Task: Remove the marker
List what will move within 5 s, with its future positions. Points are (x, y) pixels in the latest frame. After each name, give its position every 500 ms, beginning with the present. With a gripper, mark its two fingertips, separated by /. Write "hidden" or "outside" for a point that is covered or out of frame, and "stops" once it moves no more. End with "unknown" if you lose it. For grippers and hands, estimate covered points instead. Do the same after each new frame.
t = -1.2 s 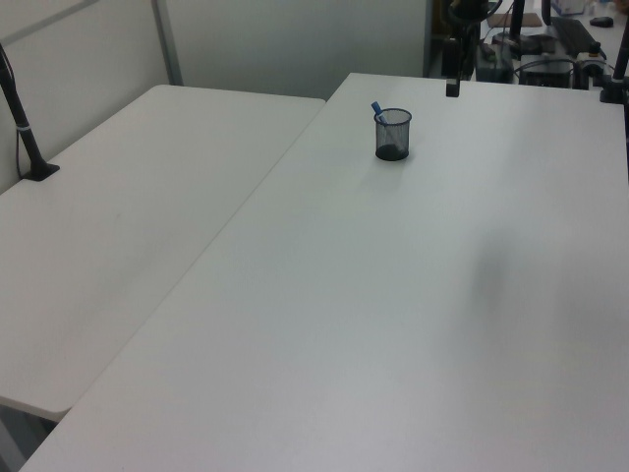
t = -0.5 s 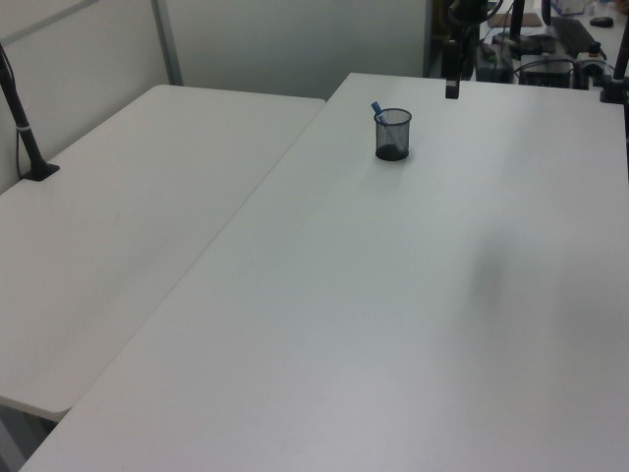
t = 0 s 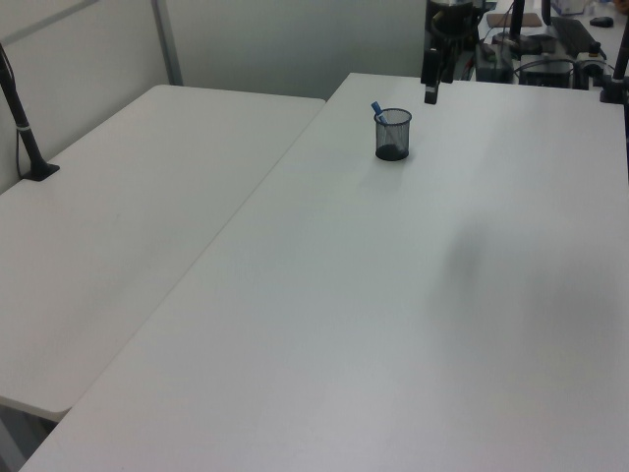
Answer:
blue and white marker: (388, 129) (388, 129) (388, 129) (388, 129) (388, 129) (386, 126) (382, 95) (380, 99) (382, 134) (375, 180) (374, 188)
gripper: (446, 83)/(431, 102) (421, 80)/(401, 96) (399, 88)/(377, 101) (392, 94)/(370, 106) (377, 107)/(366, 113) (372, 106)/(368, 108) (367, 70)/(363, 72) (363, 68)/(359, 70) (357, 115)/(355, 119) (354, 156)/(351, 163) (362, 140)/(352, 161)

